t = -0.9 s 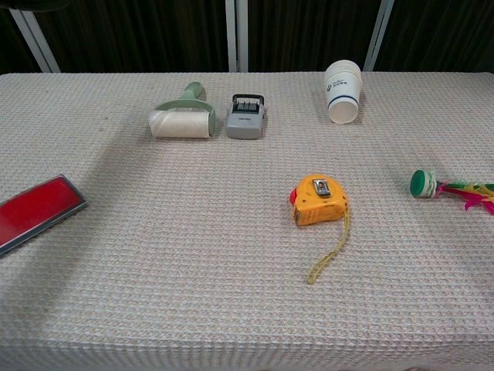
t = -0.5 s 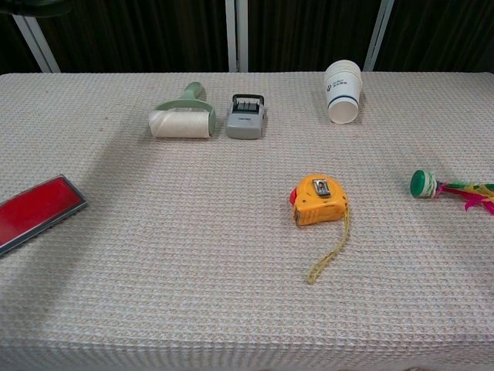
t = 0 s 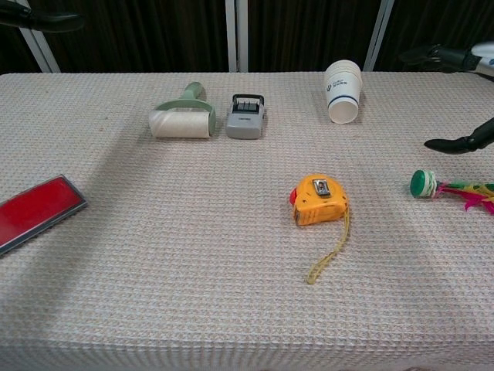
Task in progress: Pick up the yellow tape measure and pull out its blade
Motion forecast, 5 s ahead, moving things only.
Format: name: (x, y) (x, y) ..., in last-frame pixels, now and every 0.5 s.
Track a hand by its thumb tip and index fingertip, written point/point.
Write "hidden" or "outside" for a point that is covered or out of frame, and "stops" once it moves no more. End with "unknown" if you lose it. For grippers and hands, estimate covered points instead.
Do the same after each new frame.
yellow tape measure: (319, 201) (319, 201) (319, 201) (319, 201) (315, 198) (297, 121) (271, 65) (241, 40) (230, 40) (229, 41) (226, 40)
left hand: (82, 22)/(66, 0) (85, 34)/(68, 0) (85, 36)/(68, 0) (82, 32)/(66, 0) (79, 29)/(66, 0) (82, 27)/(69, 0) (91, 24)/(82, 0) (144, 24)/(141, 0) (199, 19)/(198, 0) (212, 14)/(220, 0) (211, 6)/(221, 0)
right hand: (426, 144)/(401, 57) (355, 201)/(309, 128) (335, 217)/(295, 157) (326, 220)/(296, 177) (320, 216)/(295, 177) (296, 138)/(289, 94) (264, 77)/(277, 40) (230, 48)/(253, 19) (219, 47)/(243, 19) (218, 50)/(242, 20) (215, 49)/(239, 19)

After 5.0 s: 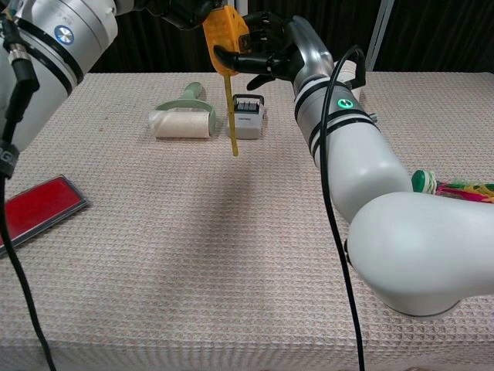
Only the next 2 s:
yellow tape measure: (226, 40) (230, 40) (244, 51) (278, 63) (283, 66)
right hand: (215, 49)/(239, 19) (219, 49)/(243, 19) (236, 63)/(257, 32) (275, 78)/(290, 44) (280, 80)/(296, 46)

